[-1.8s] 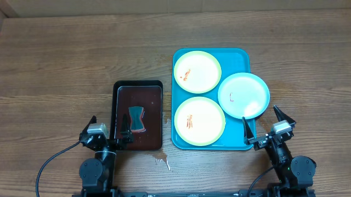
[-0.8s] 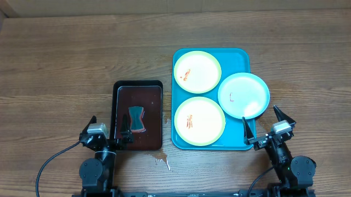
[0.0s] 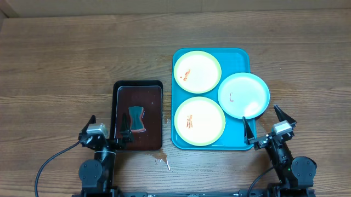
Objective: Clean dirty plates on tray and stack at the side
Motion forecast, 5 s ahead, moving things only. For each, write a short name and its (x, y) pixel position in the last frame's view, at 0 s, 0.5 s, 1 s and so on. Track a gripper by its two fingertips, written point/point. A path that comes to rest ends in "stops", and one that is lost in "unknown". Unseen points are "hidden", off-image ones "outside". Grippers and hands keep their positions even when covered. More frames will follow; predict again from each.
robot's left gripper: (94, 116)/(122, 114) (96, 110)/(127, 112) (96, 97)/(126, 94) (113, 104)/(139, 97) (122, 109)/(144, 107) (114, 108)/(136, 105) (132, 116)/(141, 114) (138, 121)/(138, 121) (128, 116)/(143, 113) (139, 121)/(139, 121) (136, 113)/(137, 113)
robot's right gripper: (243, 117)/(273, 106) (240, 120)/(268, 106) (240, 90)/(266, 85) (219, 109)/(240, 110) (221, 121)/(232, 122) (223, 123)/(224, 123) stops

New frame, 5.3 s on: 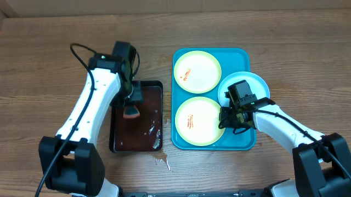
green and pink sponge: (132, 107) (167, 105) (190, 105) (194, 109) (198, 114) (192, 116) (188, 115) (193, 115) (196, 113) (199, 111) (198, 123)
robot's left gripper: (130, 104)/(130, 104) (158, 93)/(158, 93) (198, 105)/(198, 105) (180, 115)/(180, 115) (201, 110)/(201, 110) (181, 114)/(181, 114) (188, 114)/(188, 114) (202, 118)/(203, 118) (176, 115)/(176, 115) (202, 108)/(202, 108) (196, 122)/(196, 122)

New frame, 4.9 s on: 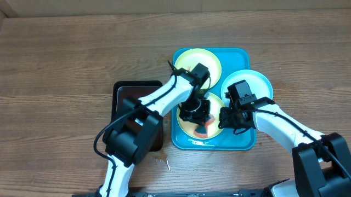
green and pink sponge: (202, 125) (183, 114) (145, 104) (142, 117) (140, 124) (140, 124) (140, 124) hidden hidden hidden (140, 124)
yellow plate with red streaks: (201, 115) (200, 114) (200, 114) (204, 118) (194, 105) (160, 96) (150, 97) (148, 96) (148, 95) (150, 93) (160, 86)
robot's left gripper: (202, 123)/(203, 123) (180, 111)/(180, 111) (142, 100)/(142, 100) (132, 124)/(143, 121) (118, 103)/(135, 96) (84, 81)/(111, 65) (83, 83)/(112, 67) stops
robot's right gripper: (223, 124)/(225, 124) (223, 124)/(224, 124) (223, 123)/(226, 123) (227, 124)/(227, 124) (224, 102)/(224, 102) (186, 84)/(186, 84) (174, 85)/(175, 85) (169, 89)/(169, 89) (170, 89)/(170, 88) (170, 88)/(170, 88) (183, 80)/(183, 80)

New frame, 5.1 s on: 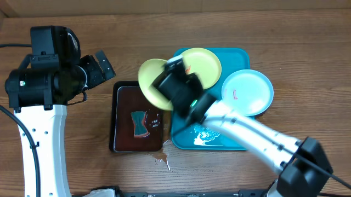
yellow plate with red streaks: (162, 85) (239, 50) (310, 73) (295, 94) (290, 94) stops
light blue plate: (247, 92) (247, 92) (247, 92) (246, 92) (243, 92) (241, 92) (243, 85) (217, 108) (208, 119) stops
robot's left gripper: (81, 83)/(110, 66) (81, 82)/(110, 66) (81, 82)/(110, 66) (81, 82)/(110, 66) (81, 82)/(110, 66) (81, 82)/(110, 66) (81, 82)/(110, 66) (81, 82)/(110, 66) (89, 81)/(118, 66) (123, 114)/(142, 108) (138, 127)/(139, 126)
robot's right gripper: (188, 79)/(188, 79) (263, 61)/(263, 61) (336, 102)/(337, 102) (301, 111)/(306, 117) (283, 88)/(295, 95) (262, 94)/(272, 97) (270, 92)/(270, 92) (235, 111)/(235, 111) (231, 117)/(237, 117) (234, 99)/(240, 99) (233, 104)/(239, 105)

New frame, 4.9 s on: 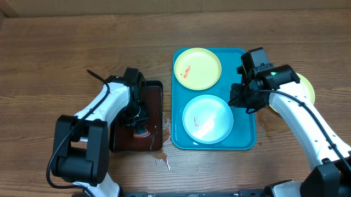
green and pink sponge: (140, 124) (137, 120) (134, 102) (145, 92) (156, 83) (172, 94) (188, 105) (196, 116) (196, 122) (189, 112) (189, 111)
robot's left gripper: (137, 127)/(140, 126) (135, 123)/(135, 123) (128, 103)/(128, 103) (126, 93)/(126, 93) (153, 82)/(153, 82) (202, 110)/(202, 110) (186, 110)/(186, 110) (208, 117)/(208, 117) (189, 121)/(189, 121) (187, 109)/(187, 109) (210, 111)/(210, 111)
robot's right gripper: (233, 103)/(239, 103) (237, 117)/(243, 118) (232, 120)/(241, 121) (229, 118)/(231, 118) (229, 119)/(229, 119) stops

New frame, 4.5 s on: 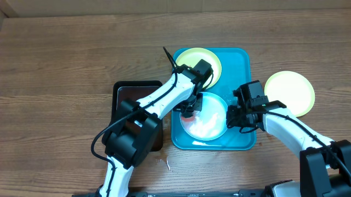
green and pink sponge: (189, 112) (189, 111) (188, 111) (196, 108) (199, 112) (144, 94) (137, 117) (135, 119) (135, 119) hidden (135, 119)
light blue plate: (205, 116) (205, 116) (205, 116) (205, 117) (205, 117) (205, 117) (205, 117) (212, 107) (170, 102) (148, 102) (145, 103)
robot's left gripper: (187, 109)/(187, 109) (210, 111)/(210, 111) (189, 116)/(189, 116) (204, 106)/(204, 106) (197, 109)/(197, 109) (138, 91)/(139, 91) (133, 117)/(134, 117) (120, 106)/(140, 100) (80, 77)/(106, 61) (74, 81)/(101, 64) (74, 81)/(101, 64)
robot's right gripper: (229, 121)/(229, 121) (229, 121)/(229, 121) (229, 121)/(229, 121) (229, 121)/(229, 121) (229, 121)/(229, 121) (229, 122)/(229, 122) (229, 122)/(229, 122) (237, 109)/(237, 109) (192, 82)/(192, 82) (172, 95)/(172, 95) (169, 96)/(169, 96)

